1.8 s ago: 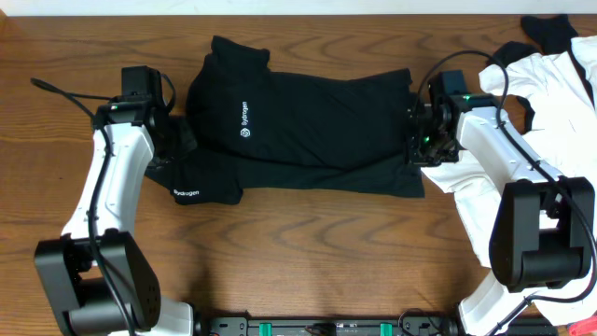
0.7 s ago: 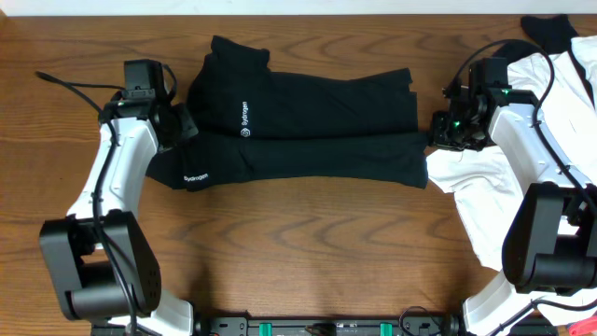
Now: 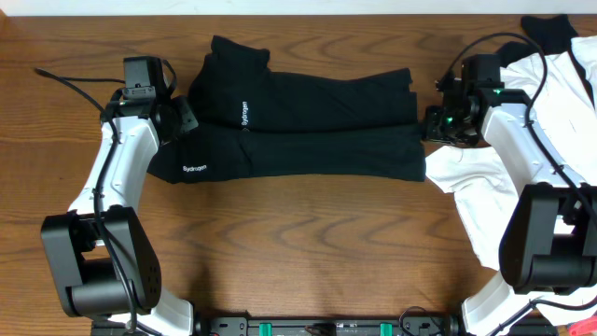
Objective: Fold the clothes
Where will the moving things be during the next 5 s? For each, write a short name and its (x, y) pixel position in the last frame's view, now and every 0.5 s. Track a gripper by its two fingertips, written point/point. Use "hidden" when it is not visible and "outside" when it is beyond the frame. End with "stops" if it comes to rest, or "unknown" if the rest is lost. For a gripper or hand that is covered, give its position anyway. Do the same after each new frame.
black t-shirt: (284, 123) (284, 124) (284, 124) (284, 124) (284, 124) (284, 126) (283, 143) (282, 160) stops
robot's left gripper: (179, 123)/(181, 122) (160, 136)/(199, 118) (172, 152)/(191, 143) (177, 150)/(186, 145) (183, 165)/(191, 162) (178, 171)/(190, 167) (174, 205)/(190, 200) (173, 209)/(189, 204) (135, 133)/(182, 115) (160, 83)/(201, 72) (177, 91)/(215, 86)
robot's right gripper: (426, 132)/(426, 132) (419, 133)/(439, 135) (410, 145)/(411, 146) (390, 147)/(392, 147) (390, 156)/(392, 155) (389, 163)/(392, 163) (393, 197)/(396, 198) (397, 202)/(400, 202) (400, 112)/(436, 113) (394, 128)/(426, 130) (395, 130)/(426, 131)

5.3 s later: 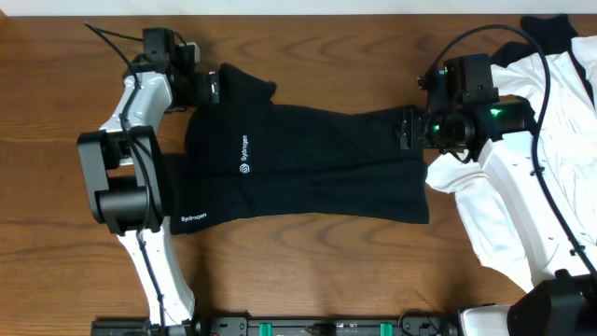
black t-shirt: (282, 160) (282, 160) (282, 160) (282, 161) (282, 161) (282, 161) (282, 161) (282, 162) (282, 167) (283, 175) (283, 181)
robot's left gripper: (187, 96)/(219, 92) (199, 98)/(224, 96) (215, 103)/(216, 103) (211, 111)/(212, 110) (211, 112)/(211, 112) (211, 113)/(211, 113) (211, 113)/(211, 113) (200, 103)/(201, 103) (193, 121)/(193, 121) (190, 139)/(191, 139) (188, 148)/(189, 148)
robot's right gripper: (395, 130)/(425, 131) (396, 130)/(424, 132) (398, 132)/(424, 133) (390, 116)/(416, 118) (408, 108)/(434, 115) (398, 108)/(421, 114) (408, 113)/(408, 113) (411, 118)/(411, 118) (429, 120)/(429, 120) (430, 143)/(430, 143) (443, 150)/(443, 150)

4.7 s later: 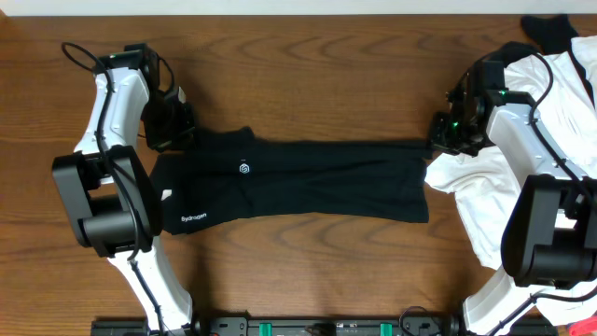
black t-shirt: (283, 178) (283, 182) (283, 186) (283, 186) (283, 187) (284, 188) (284, 188) (284, 188) (283, 187) (284, 187) (298, 182)
robot's left gripper: (194, 148)/(195, 148) (187, 153)/(188, 152) (185, 164)/(186, 164) (177, 176)/(180, 175) (176, 194)/(181, 192) (175, 192)/(183, 189) (174, 191)/(183, 187) (174, 191)/(183, 187) (172, 191)/(185, 186) (175, 191)/(186, 186) (173, 185)/(184, 179)
robot's right gripper: (431, 145)/(431, 145) (444, 153)/(444, 153) (438, 165)/(438, 165) (437, 174)/(437, 174) (434, 174)/(442, 177) (420, 185)/(452, 196) (414, 192)/(444, 203) (405, 181)/(430, 195) (398, 182)/(418, 195) (405, 190)/(406, 190) (439, 152)/(440, 152)

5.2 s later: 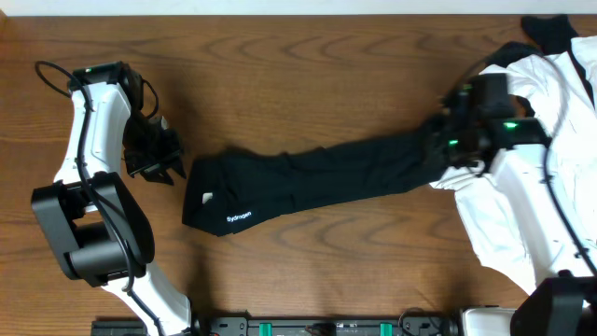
black t-shirt: (306, 178) (291, 182) (277, 185) (277, 185) (277, 185) (275, 186) (268, 189) (268, 189) (268, 189) (269, 189) (263, 188)
robot's left gripper: (174, 182)/(184, 177) (175, 181)/(185, 176) (176, 181)/(186, 176) (176, 181)/(186, 176) (176, 181)/(187, 176) (176, 181)/(187, 176) (176, 181)/(187, 176) (169, 194)/(201, 179) (181, 203)/(213, 190) (197, 210)/(217, 203) (206, 204)/(207, 204)
robot's right gripper: (426, 149)/(426, 149) (357, 158)/(358, 158) (308, 173)/(321, 171) (283, 180)/(302, 173) (308, 162)/(328, 157) (298, 165)/(313, 161) (280, 182)/(295, 176) (336, 152)/(358, 148) (351, 153)/(373, 150) stops

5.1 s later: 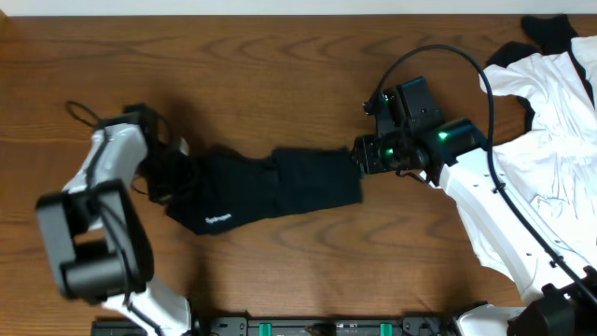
black t-shirt: (261, 188) (226, 176) (233, 172) (240, 172) (247, 173) (252, 173) stops
robot's left gripper: (198, 197)/(199, 197) (151, 169)/(153, 168) (186, 157)/(188, 156) (256, 167)/(258, 167) (265, 171)/(281, 174) (201, 135)/(224, 135) (150, 143)/(177, 135) (161, 151)/(187, 143) stops
robot's right gripper: (352, 156)/(373, 153) (353, 156)/(374, 154) (353, 156)/(374, 154) (353, 157)/(374, 154) (353, 157)/(374, 155) (332, 151)/(354, 146) (277, 144)/(299, 138) (264, 156)/(282, 153) (259, 149)/(275, 145) (254, 155)/(268, 151) (262, 163)/(272, 161)

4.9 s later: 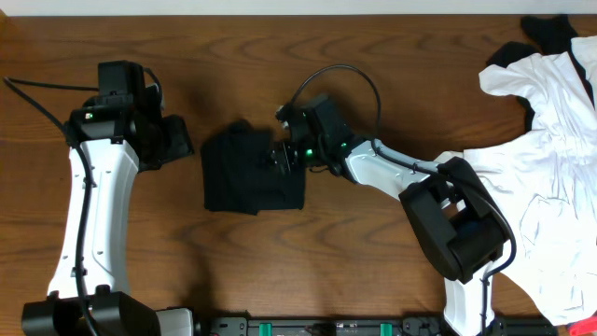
black t-shirt: (252, 172) (252, 172) (251, 173) (258, 175) (271, 176) stops
robot's left gripper: (162, 151)/(188, 143) (162, 152)/(188, 143) (162, 152)/(188, 143) (162, 152)/(188, 143) (162, 152)/(188, 144) (172, 152)/(197, 144) (220, 156)/(241, 153) (252, 181)/(267, 178) (249, 193)/(265, 190) (240, 197)/(257, 192) (209, 180)/(228, 177)
robot's right gripper: (260, 159)/(270, 156) (268, 165)/(270, 165) (272, 162)/(272, 162) (307, 173)/(307, 173) (328, 174)/(336, 174) (299, 141)/(299, 141) (273, 166)/(273, 166) (275, 190)/(275, 190) (274, 191)/(274, 191) (277, 190)/(277, 190) (311, 170)/(314, 170)

